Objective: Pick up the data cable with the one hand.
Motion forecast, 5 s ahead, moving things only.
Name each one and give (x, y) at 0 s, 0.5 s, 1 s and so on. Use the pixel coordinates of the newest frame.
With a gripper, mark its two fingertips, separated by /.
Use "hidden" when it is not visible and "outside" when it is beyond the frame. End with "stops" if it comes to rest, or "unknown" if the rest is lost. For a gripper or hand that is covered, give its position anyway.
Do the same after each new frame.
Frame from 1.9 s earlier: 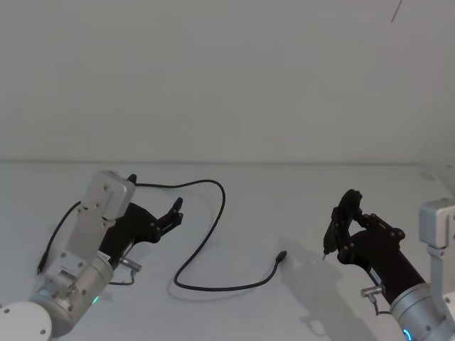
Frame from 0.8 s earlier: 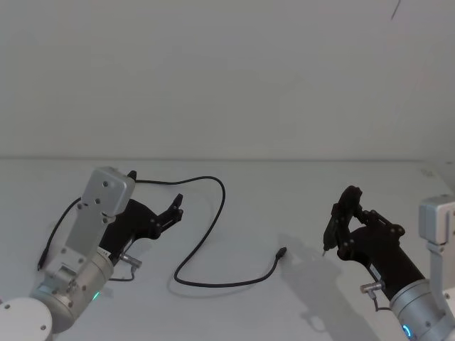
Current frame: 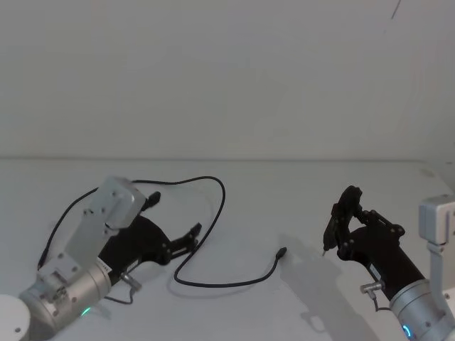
black data cable: (169, 228) (169, 229) (169, 232) (169, 232) (169, 232) (169, 232) (167, 232) (162, 233) (158, 234) (160, 241) (164, 249)
black voltage tester pen: (341, 217) (341, 219) (341, 221) (341, 221) (341, 221) (341, 221) (343, 220) (345, 219) (348, 218) (352, 212) (356, 206)
robot's left gripper: (162, 196)/(201, 229) (187, 225)/(219, 267) (208, 253)/(231, 303) (214, 255)/(234, 304) (223, 259)/(243, 306) (226, 264)/(241, 298) (229, 272)/(235, 285) (229, 277)/(231, 280) (227, 278)/(228, 281) (223, 299)/(224, 303) (228, 317)/(228, 321)
robot's right gripper: (337, 211)/(351, 208) (337, 211)/(351, 208) (337, 211)/(351, 208) (337, 211)/(351, 208) (337, 211)/(351, 208) (337, 211)/(351, 208) (337, 211)/(351, 208) (337, 211)/(351, 208) (342, 209)/(356, 205) (353, 204)/(366, 200) (354, 199)/(366, 194)

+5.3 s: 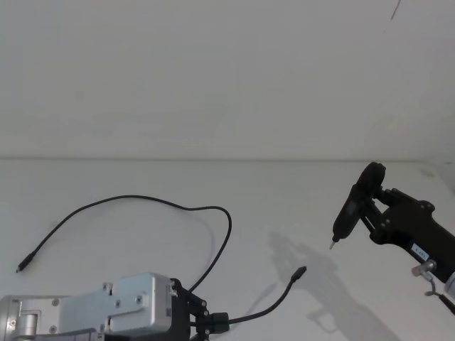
black voltage tester pen: (358, 202) (357, 208) (349, 219) (342, 222) (338, 220) (337, 219) (337, 219) (337, 222) (336, 226) stops
robot's right gripper: (355, 193)/(367, 188) (352, 200)/(364, 195) (343, 210)/(355, 204) (336, 211)/(347, 205) (332, 207)/(343, 201) (331, 207)/(342, 201) (332, 207)/(343, 201) (331, 211)/(342, 204) (330, 214)/(340, 208) stops

